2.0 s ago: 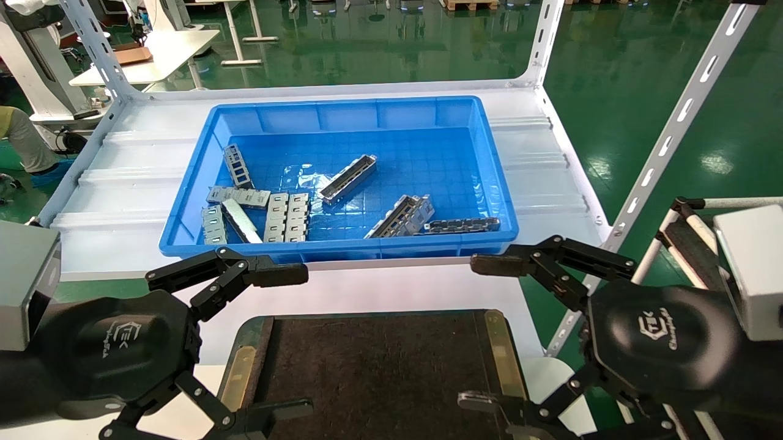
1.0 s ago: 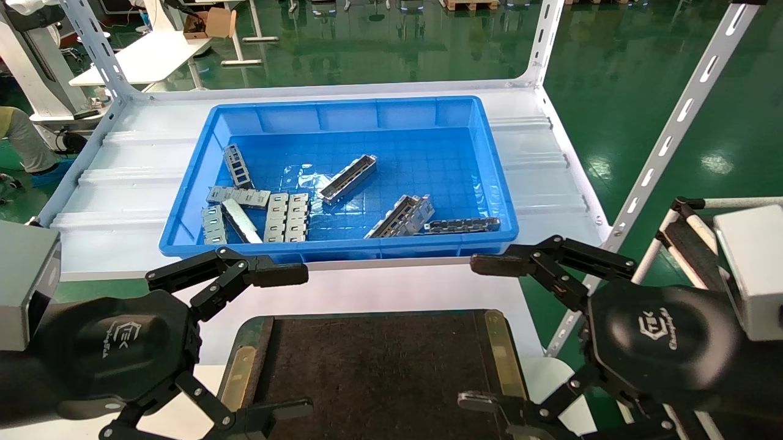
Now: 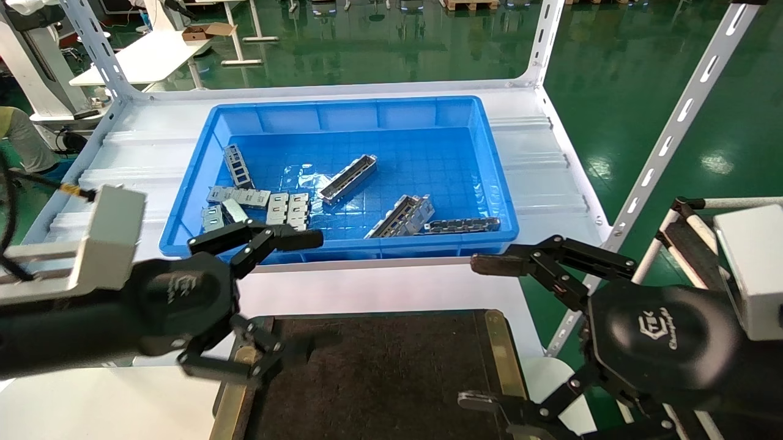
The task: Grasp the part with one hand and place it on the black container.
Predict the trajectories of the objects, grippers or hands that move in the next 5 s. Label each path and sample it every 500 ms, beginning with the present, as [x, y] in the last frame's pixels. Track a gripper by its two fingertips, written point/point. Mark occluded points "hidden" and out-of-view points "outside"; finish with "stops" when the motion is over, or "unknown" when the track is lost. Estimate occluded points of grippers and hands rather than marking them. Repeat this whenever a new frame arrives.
silver metal part: [347, 178] [347, 178] [347, 178] [347, 178] [347, 178] [347, 178] [347, 178] [349, 174] [360, 159] [386, 165] [418, 227]
robot's left gripper: [307, 314]/[296, 236] [339, 226]/[316, 175] [354, 186]/[326, 149] [350, 179]/[319, 150] [337, 180]/[303, 156] [339, 186]/[305, 164] [344, 191]/[317, 173] [342, 183]/[329, 175] [350, 161]/[341, 155] [376, 172]/[368, 163] [392, 229]/[386, 218]
robot's right gripper: [477, 381]/[482, 276] [477, 381]/[482, 276] [477, 381]/[482, 276] [477, 381]/[482, 276] [477, 381]/[482, 276] [475, 379]/[481, 278] [467, 365]/[473, 286] [459, 340]/[462, 304] [458, 326]/[459, 317] stops

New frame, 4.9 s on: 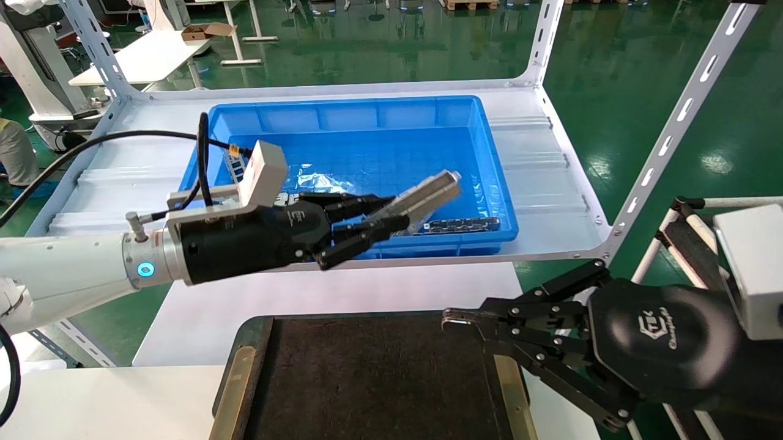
silver metal part: [414, 205] [438, 313] [434, 375] [418, 379] [410, 361] [400, 351] [396, 348] [391, 352] [391, 356] [393, 360] [394, 363]
robot's left gripper: [388, 214]/[382, 204] [408, 317]/[403, 304] [415, 380]/[408, 370] [412, 388]/[403, 383] [407, 371]/[397, 369] [396, 359]/[387, 360] [392, 358]/[382, 359] [389, 363]/[379, 364] [388, 366]/[379, 367] stops
robot's right gripper: [458, 324]/[459, 319] [458, 324]/[459, 319] [458, 324]/[459, 319] [458, 324]/[459, 319] [458, 324]/[459, 319] [458, 324]/[459, 319] [458, 324]/[459, 319] [458, 324]/[459, 319] [458, 324]/[459, 319] [458, 328]/[459, 316] [460, 344]/[464, 301]

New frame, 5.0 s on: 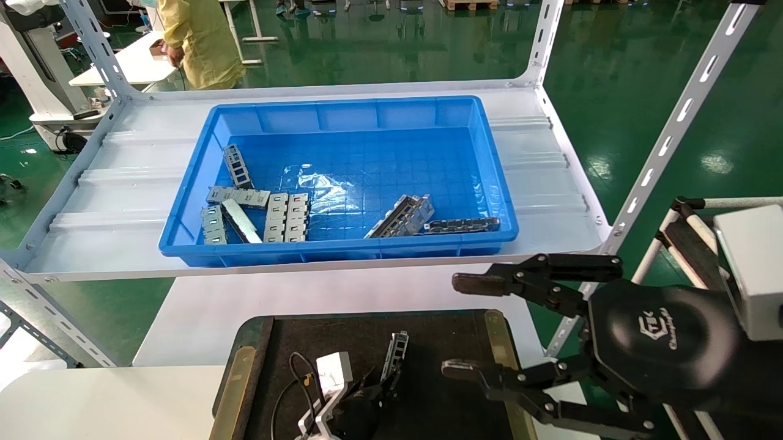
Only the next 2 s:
robot's left gripper: [390, 369]/[375, 372] [406, 353]/[379, 357] [414, 345]/[378, 344] [403, 353]/[366, 346] [383, 365]/[347, 351]
robot's right gripper: [460, 344]/[464, 301] [469, 369]/[475, 283] [476, 380]/[482, 277] stops

